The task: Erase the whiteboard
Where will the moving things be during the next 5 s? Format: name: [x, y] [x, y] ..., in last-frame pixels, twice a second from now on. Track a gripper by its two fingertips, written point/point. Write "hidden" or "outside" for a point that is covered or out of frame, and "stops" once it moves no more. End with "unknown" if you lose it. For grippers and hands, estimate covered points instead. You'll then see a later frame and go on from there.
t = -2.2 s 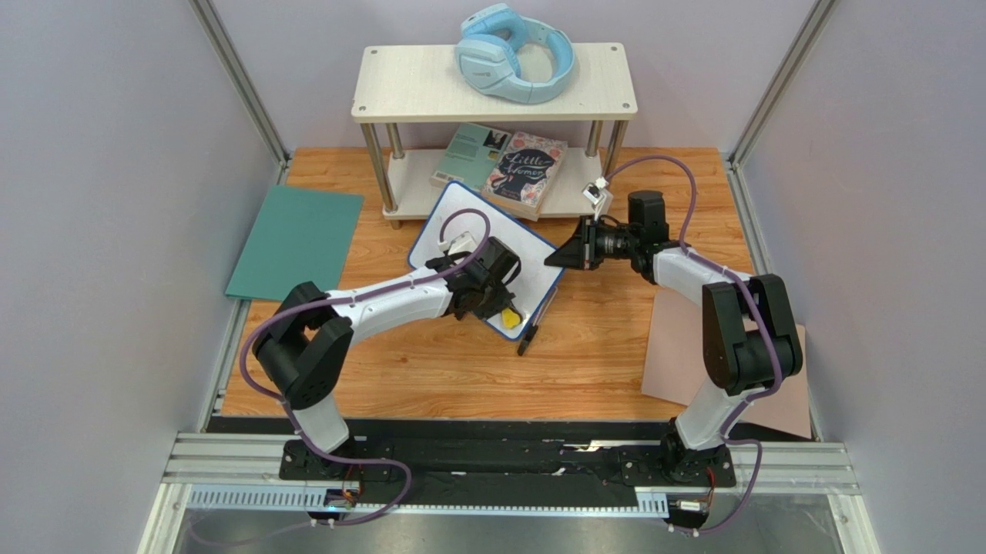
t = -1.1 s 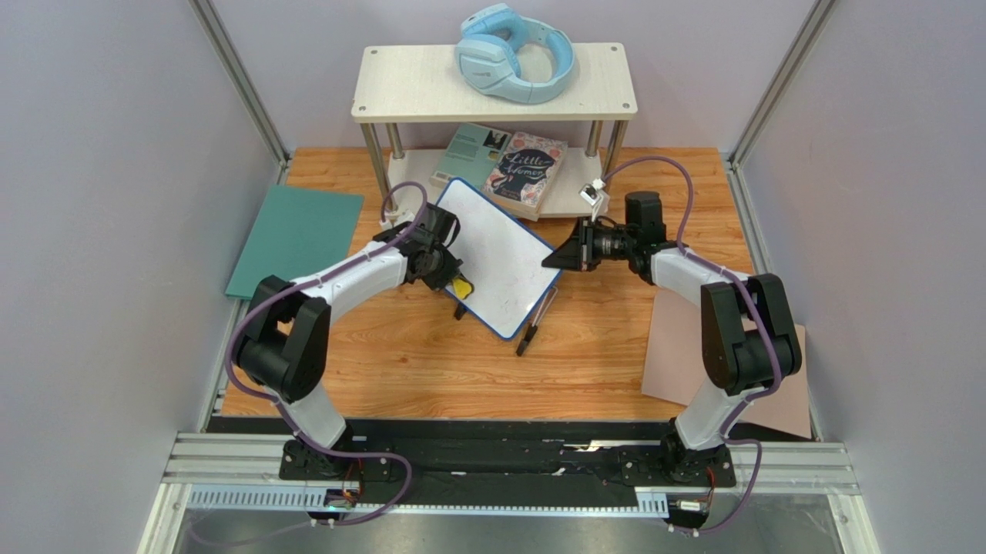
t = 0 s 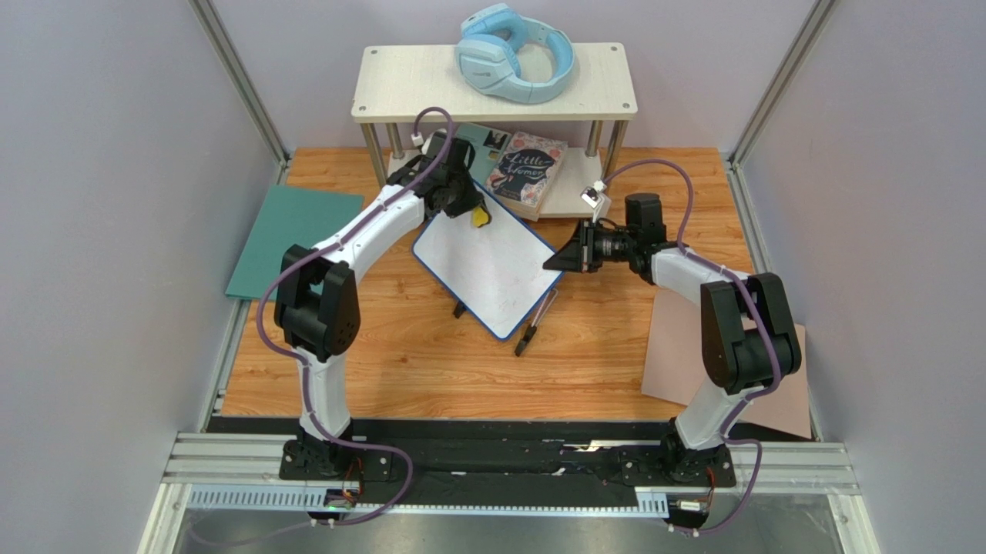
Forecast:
yellow bone-shaped eraser: [478, 214] [464, 223] [463, 221] [472, 217] [456, 231] [455, 226] [460, 215] [465, 212] [471, 209] [467, 214] [458, 229]
robot's left gripper: [479, 205]/[479, 205] [461, 213]/[461, 213] [453, 216]/[453, 216] [477, 200]/[477, 200] [449, 233]/[449, 233] [458, 211]/[458, 211] [463, 205]/[463, 205] [468, 205]/[468, 205] [477, 199]/[477, 199] [468, 203]/[468, 203] [457, 224]/[457, 224]

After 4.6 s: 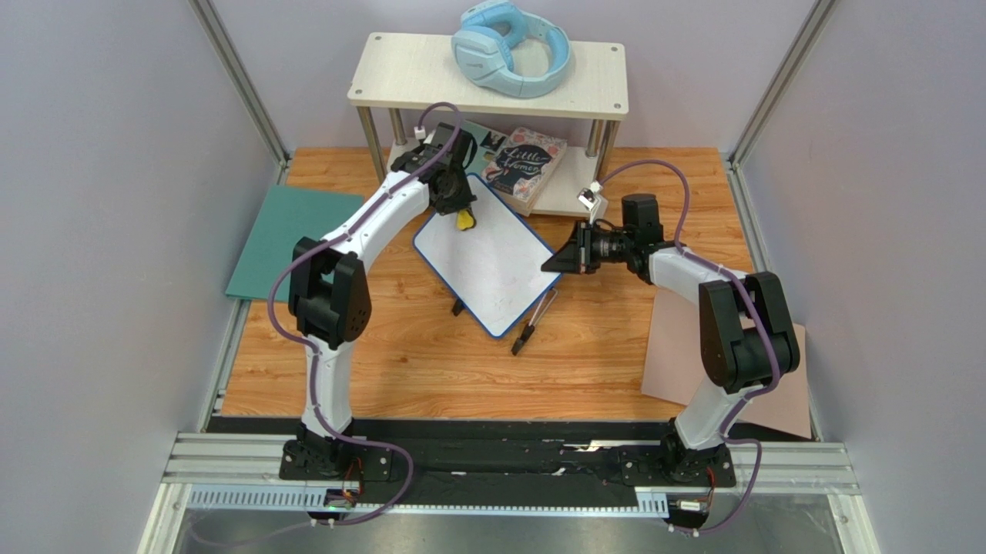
yellow bone-shaped eraser: [464, 217] [456, 234] [468, 206] [471, 201] [473, 213] [462, 255] [441, 263] [422, 282] [407, 305] [399, 317] [397, 322]
blue-framed whiteboard: [488, 255] [488, 255] [487, 255] [487, 255] [487, 255] [487, 255] [487, 254] [493, 246] [507, 218] [521, 246] [525, 275]
robot's left gripper: [464, 208]/[464, 208] [457, 225]/[457, 225] [469, 190]/[469, 190] [467, 189]/[467, 189] [474, 204]/[474, 204] [463, 247]/[463, 247] [442, 245]/[442, 245] [421, 268]/[421, 268] [406, 291]/[406, 291] [397, 302]/[397, 302] [396, 307]/[396, 307]
robot's right gripper: [544, 268]/[544, 268] [544, 268]/[544, 268] [543, 269]/[543, 269] [543, 269]/[543, 269] [543, 270]/[544, 270] [543, 270]/[543, 270] [537, 265]/[538, 265] [541, 250]/[542, 250] [554, 225]/[555, 225] [568, 254]/[569, 254] [568, 280]/[569, 280]

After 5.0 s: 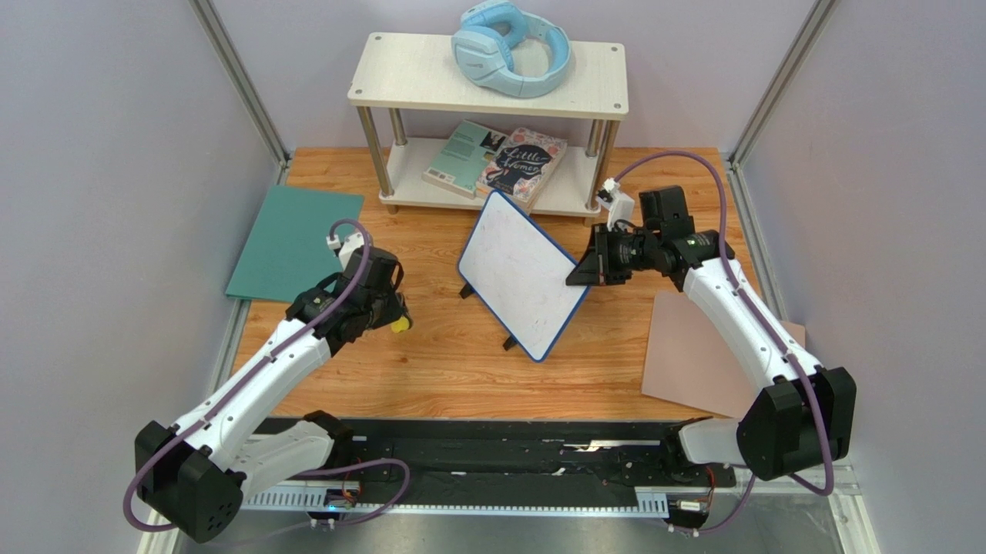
yellow bone-shaped eraser: [397, 322] [397, 324] [396, 331] [403, 335] [417, 338] [430, 330] [429, 335] [427, 338] [427, 330] [419, 342] [419, 342]
robot's left gripper: [396, 307]/[396, 307] [396, 310]/[396, 310] [396, 318]/[396, 318] [399, 320]/[399, 320] [398, 342]/[416, 337] [395, 334]/[433, 323] [403, 341]/[442, 332] [385, 356]/[425, 342] [384, 336]/[423, 320] [369, 355]/[410, 343] [370, 333]/[411, 319]
robot's right gripper: [568, 281]/[569, 281] [568, 279]/[569, 279] [567, 270]/[568, 269] [570, 283]/[571, 283] [575, 295]/[583, 295] [574, 292]/[592, 290] [577, 279]/[602, 276] [575, 260]/[602, 254] [525, 287]/[548, 274] [491, 325]/[507, 312] [482, 346]/[482, 346]

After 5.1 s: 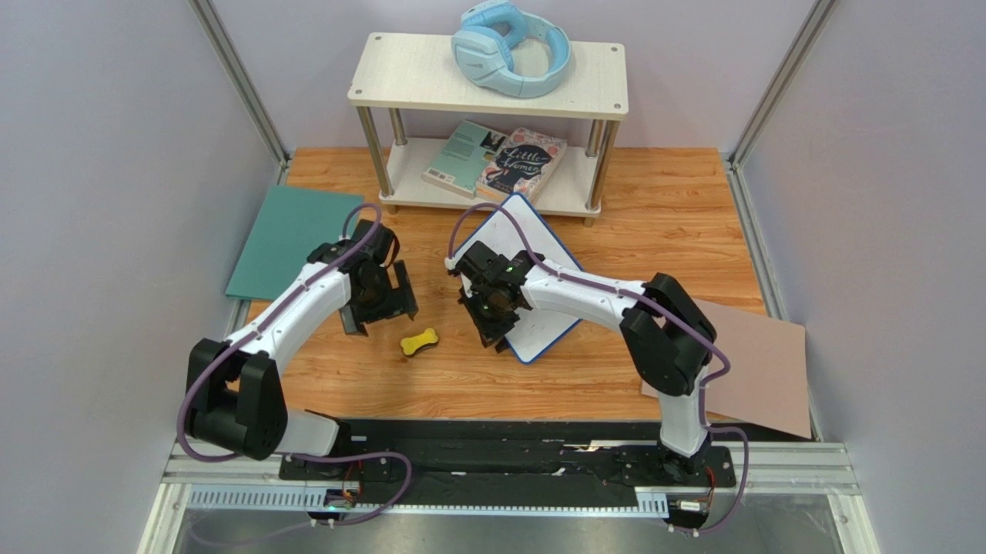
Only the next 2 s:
blue-framed whiteboard: [527, 277] [530, 279] [539, 283] [547, 285] [547, 285]
black wire whiteboard stand: [512, 299] [516, 302] [528, 308] [542, 312] [542, 312]
robot's right gripper: [486, 344]/[486, 344] [504, 349]/[504, 349] [535, 350]/[535, 350] [564, 350]/[564, 350] [517, 320]/[557, 296]

